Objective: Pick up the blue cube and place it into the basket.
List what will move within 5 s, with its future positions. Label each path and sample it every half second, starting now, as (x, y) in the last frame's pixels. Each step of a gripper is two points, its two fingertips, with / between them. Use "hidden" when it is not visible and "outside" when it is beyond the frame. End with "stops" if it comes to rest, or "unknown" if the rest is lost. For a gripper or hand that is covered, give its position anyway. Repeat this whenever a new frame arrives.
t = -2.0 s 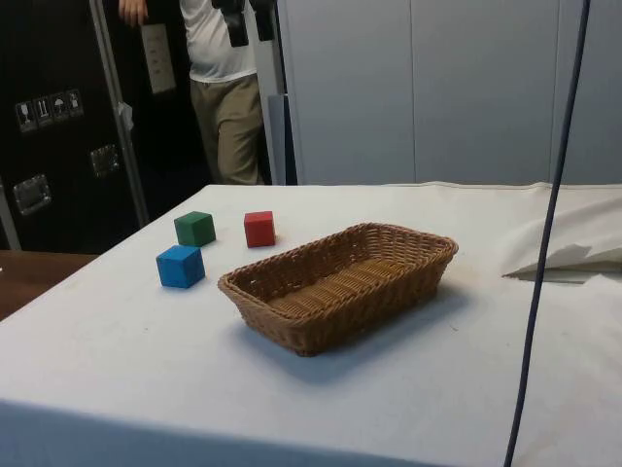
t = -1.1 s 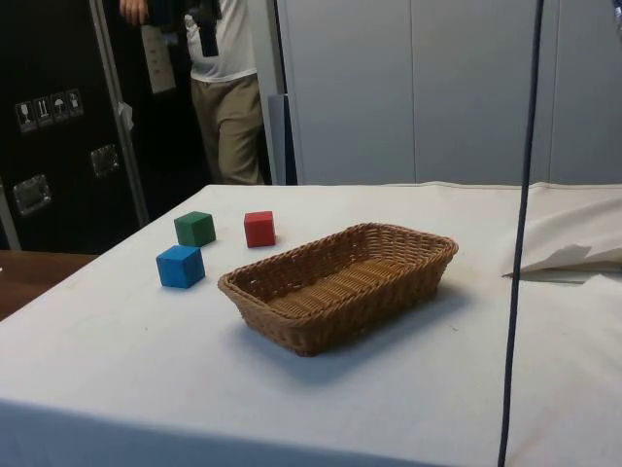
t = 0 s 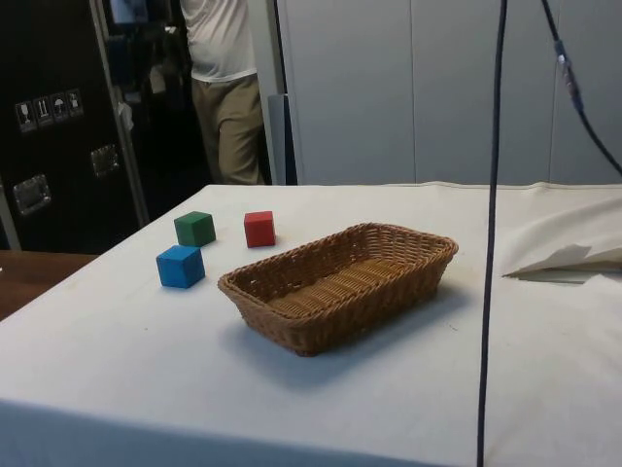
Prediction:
blue cube: (181, 267) (181, 267) (181, 267) (181, 267) (181, 267) (181, 267) (181, 267) (181, 267) (182, 266) (184, 263) (184, 249)
black robot gripper: (141, 123)/(176, 110) (135, 158)/(170, 142) (137, 174)/(171, 158) (139, 192)/(173, 175) (143, 215)/(177, 197) (147, 238)/(181, 218) (152, 257)/(186, 236) (159, 270)/(192, 247) (168, 278)/(197, 255) (173, 278)/(197, 258) (174, 263)/(194, 247)

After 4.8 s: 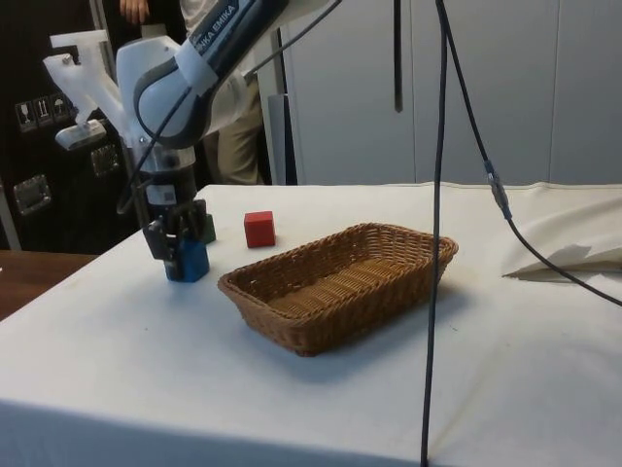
blue cube: (186, 262) (183, 231) (189, 203) (196, 176) (202, 149) (223, 143) (244, 138) (272, 132) (295, 135) (316, 144) (326, 178)
black robot gripper: (175, 275)/(195, 260) (172, 244)/(192, 229) (179, 218)/(199, 204) (186, 192)/(205, 179) (193, 166)/(211, 154) (215, 162)/(231, 149) (236, 157)/(251, 144) (264, 152)/(278, 139) (289, 155)/(301, 142) (310, 165)/(321, 151) (321, 199)/(331, 184)

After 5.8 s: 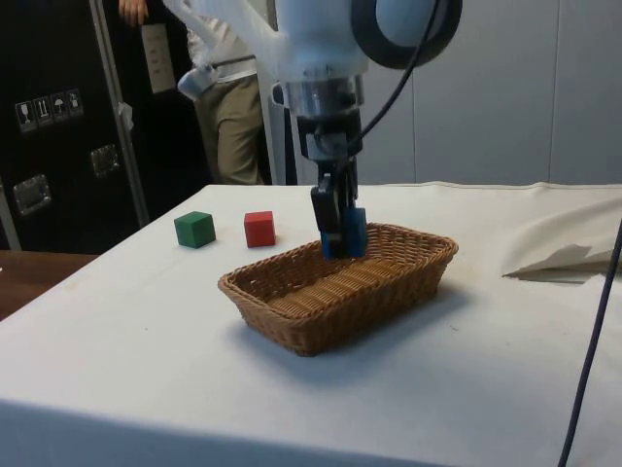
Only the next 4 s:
blue cube: (343, 233) (346, 261) (348, 278) stops
black robot gripper: (338, 255)/(347, 236) (341, 281)/(350, 261) (340, 293)/(351, 271) (335, 283)/(348, 259) (330, 273)/(346, 246) (318, 253)/(337, 225) (291, 221)/(312, 196) (257, 193)/(281, 171) (241, 173)/(266, 153)

